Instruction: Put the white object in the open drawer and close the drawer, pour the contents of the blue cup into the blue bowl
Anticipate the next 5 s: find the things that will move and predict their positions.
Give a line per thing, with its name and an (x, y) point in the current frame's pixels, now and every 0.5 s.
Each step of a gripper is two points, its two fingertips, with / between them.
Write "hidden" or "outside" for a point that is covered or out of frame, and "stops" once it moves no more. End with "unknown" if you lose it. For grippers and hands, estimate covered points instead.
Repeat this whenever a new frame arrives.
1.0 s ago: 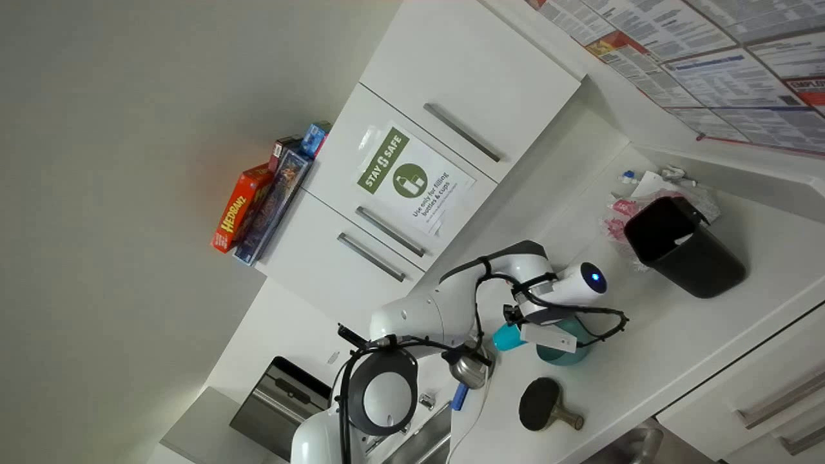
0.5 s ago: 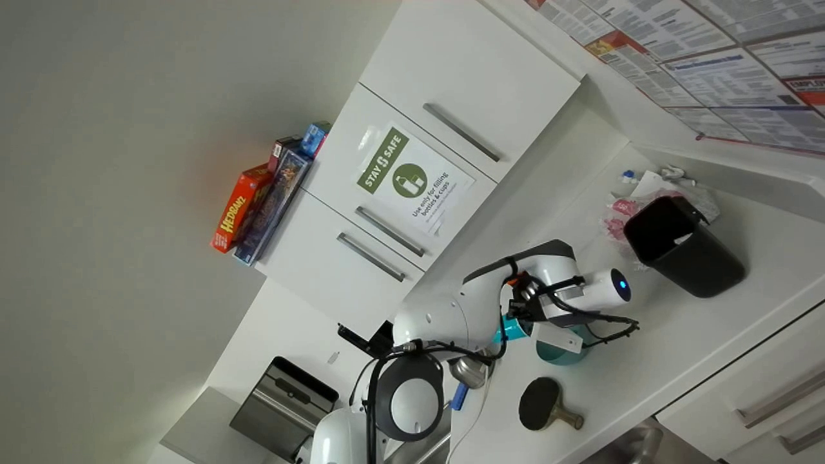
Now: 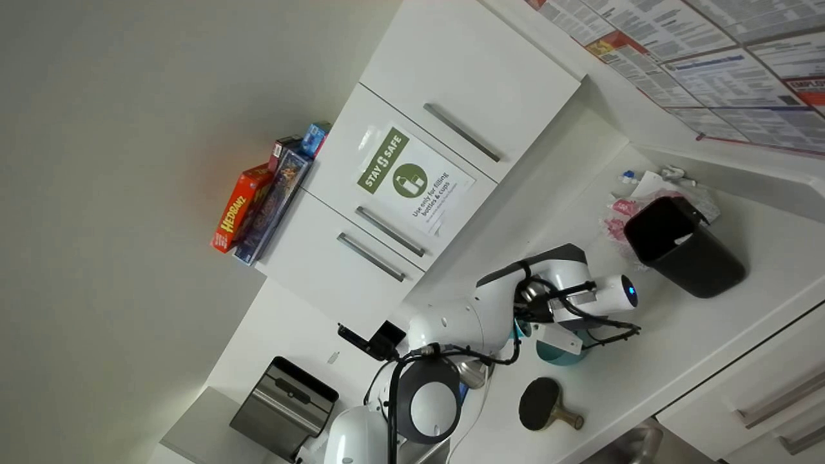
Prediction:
blue plastic cup: (509, 325) hidden hidden (481, 331) (496, 321) (525, 302) (558, 288) (608, 306) (622, 321) (617, 322) (615, 323)
gripper: (507, 318)/(506, 318) (503, 316)/(503, 315) (501, 315)/(501, 314) (485, 319)/(484, 319) (475, 314)/(474, 314) (493, 296)/(492, 296) (542, 281)/(541, 281) (595, 301)/(594, 301) (605, 313)/(604, 313) (604, 310)/(591, 314) (590, 297)/(565, 307)

